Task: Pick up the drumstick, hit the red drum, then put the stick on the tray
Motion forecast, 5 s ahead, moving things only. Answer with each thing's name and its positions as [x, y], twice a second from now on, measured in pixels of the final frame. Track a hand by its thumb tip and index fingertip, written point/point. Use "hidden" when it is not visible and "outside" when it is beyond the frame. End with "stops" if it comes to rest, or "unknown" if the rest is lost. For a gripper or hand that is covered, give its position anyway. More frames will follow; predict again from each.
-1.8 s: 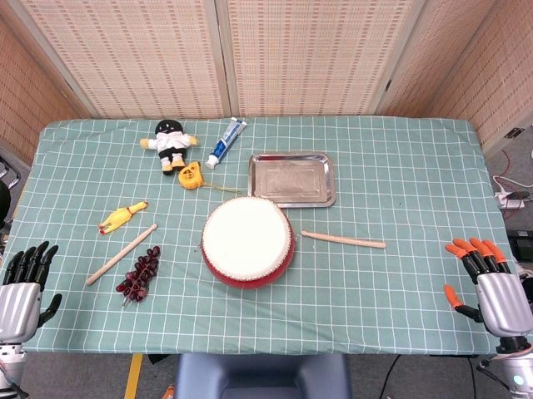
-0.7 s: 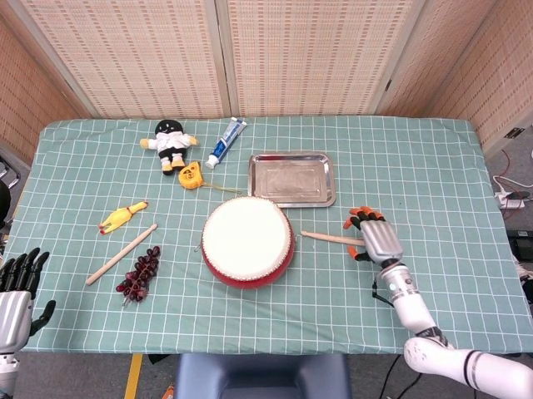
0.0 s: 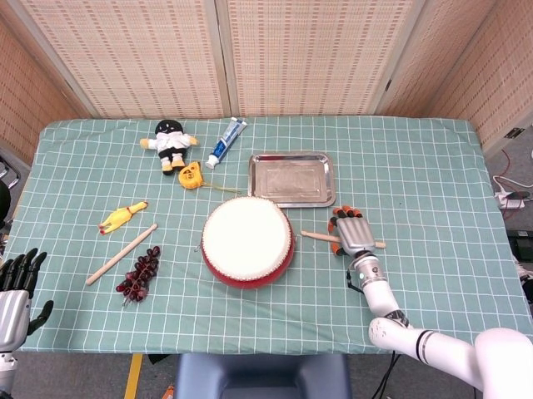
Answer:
wooden drumstick: [344, 240] [343, 240] [336, 234] [333, 223] [339, 223] [351, 224] [350, 238] [350, 249] [356, 248] [359, 243] [353, 240]
left robot hand: [51, 301]/[45, 253] [52, 301]/[47, 253] [55, 299]/[51, 251] [57, 299]/[55, 251] [59, 300]/[57, 250] [62, 300]/[60, 251] stops
right robot hand: [333, 244]/[330, 231] [331, 243]/[330, 234] [330, 236]/[328, 228] [331, 227]/[332, 217] [339, 224]/[332, 216] [340, 226]/[328, 219] [330, 243]/[326, 233] [324, 253]/[325, 243] [324, 250]/[331, 245] [324, 245]/[339, 245] [322, 240]/[342, 244]

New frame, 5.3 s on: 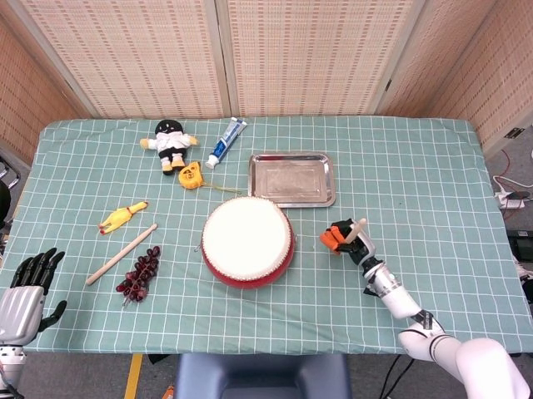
wooden drumstick: [349, 239] [343, 228] [323, 219] [306, 210] [304, 210] [301, 204] [298, 200] [294, 205] [287, 204] [294, 209] [292, 209]
right robot hand: [322, 236]/[342, 242] [323, 221]/[337, 231] [311, 206]/[323, 219] [302, 195]/[311, 207] [300, 194]/[309, 206] [299, 193]/[308, 205] [300, 197]/[308, 207] [299, 202]/[307, 212] [293, 203]/[303, 211] [298, 206]/[306, 216] [297, 208]/[306, 216]

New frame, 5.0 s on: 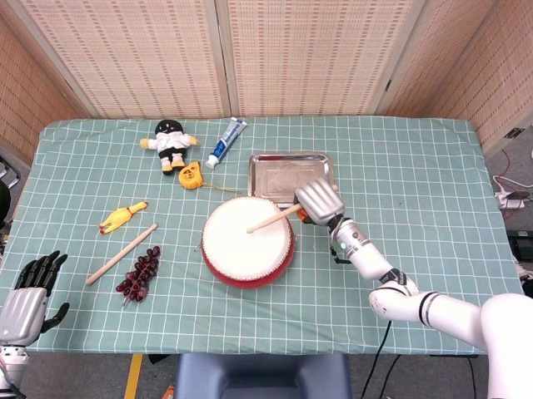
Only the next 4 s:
wooden drumstick: [292, 209] [291, 206] [293, 205] [301, 199] [307, 185] [292, 183] [284, 187] stops
left robot hand: [67, 303]/[67, 255] [67, 303]/[66, 255] [66, 304]/[65, 256] [66, 304]/[65, 255] [67, 303]/[66, 255] [61, 305]/[60, 256] [60, 306]/[59, 257] [62, 299]/[60, 250] [62, 288]/[60, 239]
right robot hand: [297, 208]/[306, 216] [295, 205]/[305, 212] [297, 204]/[306, 212] [305, 198]/[312, 206] [313, 188]/[319, 194] [299, 189]/[303, 192] [291, 196]/[291, 158] [304, 189]/[301, 160] [388, 232]/[386, 197]

